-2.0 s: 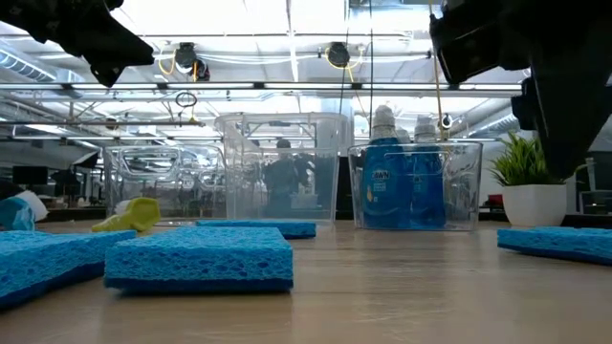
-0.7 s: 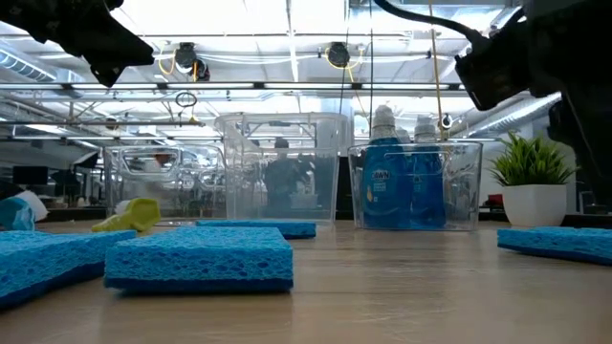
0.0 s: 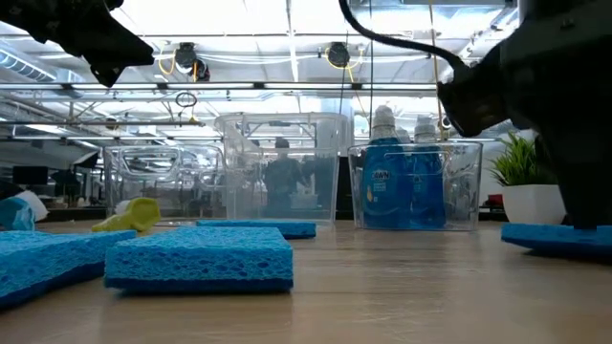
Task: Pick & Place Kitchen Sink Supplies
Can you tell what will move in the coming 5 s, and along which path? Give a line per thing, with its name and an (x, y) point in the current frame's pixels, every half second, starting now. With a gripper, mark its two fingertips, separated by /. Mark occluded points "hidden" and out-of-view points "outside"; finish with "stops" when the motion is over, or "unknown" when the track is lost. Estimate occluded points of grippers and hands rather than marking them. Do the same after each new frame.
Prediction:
blue sponge: (577, 241) (567, 239) (563, 239) (567, 241) (571, 233) (558, 182) (518, 95) hidden hidden hidden hidden
robot's left gripper: (157, 62)/(153, 55) (157, 62)/(153, 55) (157, 62)/(153, 55) (157, 62)/(153, 55) (157, 62)/(154, 54) (157, 62)/(154, 54) (157, 60)/(154, 53) (158, 60)/(154, 52) (159, 56)/(156, 48) (164, 42)/(161, 33) outside
robot's right gripper: (543, 249)/(559, 260) (519, 260)/(536, 269) (528, 268)/(545, 270) (541, 270)/(548, 270) (542, 249)/(542, 249) (526, 220)/(526, 220) (465, 98)/(465, 98) outside outside outside outside

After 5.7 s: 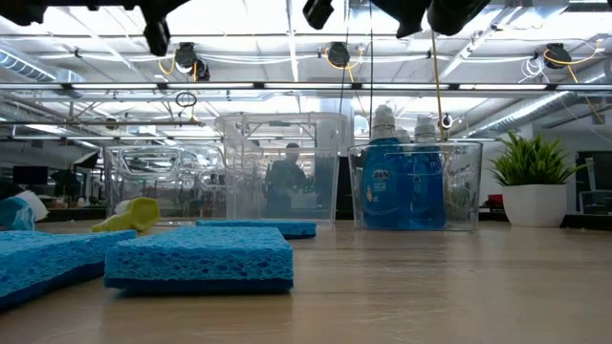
blue sponge: hidden hidden hidden hidden hidden (194, 80) (189, 130) (195, 157) (187, 176) (190, 189) (193, 196)
robot's left gripper: outside outside outside outside outside (200, 86)/(200, 85) (194, 134)/(194, 134) (197, 160)/(198, 160) (186, 182)/(187, 182) (194, 193)/(196, 193) (192, 194)/(200, 192)
robot's right gripper: outside outside outside outside outside outside (365, 8)/(362, 26) (387, 10)/(385, 27) (391, 27)/(389, 43) (386, 30)/(385, 46) (384, 27)/(383, 44)

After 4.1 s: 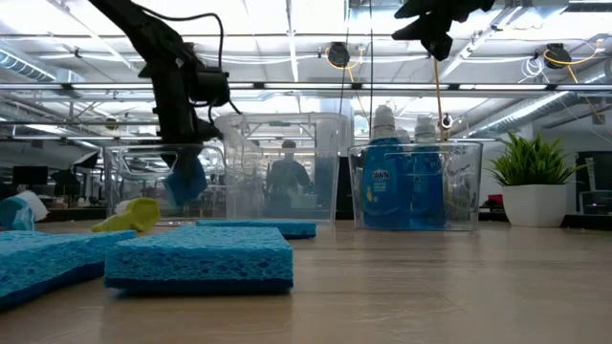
blue sponge: (185, 180) (191, 191) (194, 199) (195, 204) stops
robot's left gripper: (187, 187)/(187, 187) (194, 193)/(196, 193) (190, 194)/(201, 191) (181, 185)/(202, 179) (185, 142)/(205, 130) (194, 81)/(206, 55) (202, 47)/(210, 10) (178, 93)/(187, 52) (204, 140)/(216, 107) (227, 148)/(242, 123) (236, 151)/(252, 130)
robot's right gripper: (390, 30)/(389, 46) (385, 28)/(383, 44) (384, 27)/(383, 44) (383, 29)/(383, 45) (383, 29)/(383, 45) (384, 29)/(383, 45) (410, 12)/(407, 28) (438, 22)/(429, 41) outside/(478, 1) (465, 4)/(450, 24) (480, 15)/(467, 34)

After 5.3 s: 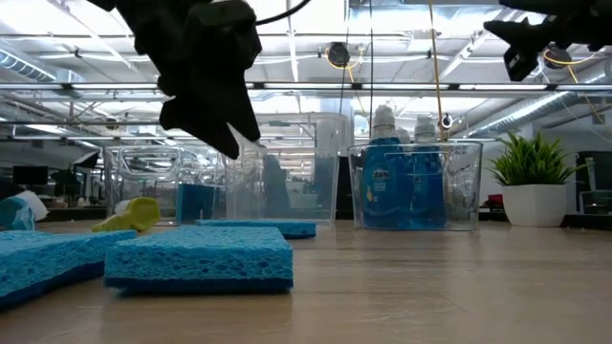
blue sponge: (256, 229) (256, 229) (256, 229) (258, 229) (260, 228) (270, 225) (275, 226) (285, 223) (296, 193) (317, 115) hidden
robot's left gripper: (240, 156)/(256, 138) (236, 192)/(256, 178) (254, 201)/(277, 202) (251, 222)/(273, 228) (240, 250)/(259, 260) (259, 259)/(262, 260) (263, 258)/(264, 259) (287, 230)/(287, 230) (303, 199)/(303, 199) (330, 93)/(330, 93) outside

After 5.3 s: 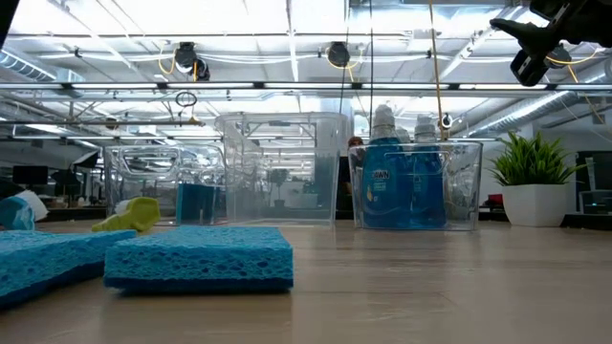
blue sponge: hidden hidden hidden (222, 12) (210, 38) (201, 77) (201, 116) (196, 133) (191, 150) (186, 167) (184, 177)
robot's left gripper: outside outside outside outside (213, 48)/(213, 48) (211, 67)/(211, 67) (211, 117)/(211, 117) (202, 155)/(202, 155) (203, 159)/(203, 159) (203, 165)/(203, 165) (192, 178)/(192, 178)
robot's right gripper: (493, 15)/(482, 37) (493, 15)/(482, 37) (493, 15)/(482, 37) (493, 18)/(482, 40) (493, 17)/(482, 39) (493, 17)/(482, 39) (493, 18)/(482, 40) (493, 19)/(482, 41) (493, 19)/(482, 41) (493, 19)/(481, 41) (486, 25)/(477, 46)

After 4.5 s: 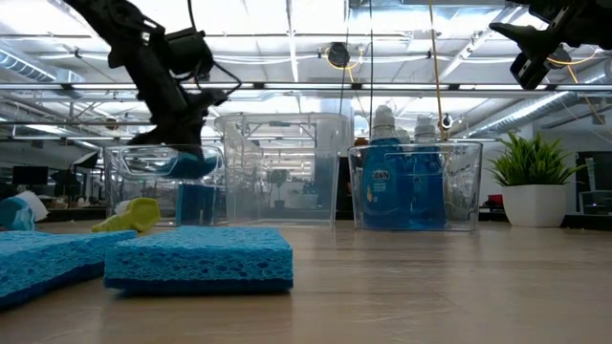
blue sponge: (195, 204) (191, 209) (186, 213) (183, 217) stops
blue sponge: (186, 167) (184, 177) (181, 186) (180, 196) (186, 205) stops
robot's left gripper: (203, 165)/(203, 165) (192, 178)/(192, 178) (190, 194)/(190, 194) (194, 195)/(195, 194) (189, 196)/(201, 192) (187, 180)/(210, 167) (196, 120)/(209, 103) (189, 65)/(194, 53) (190, 29)/(191, 28) (160, 26)/(160, 26) (66, 69)/(71, 67)

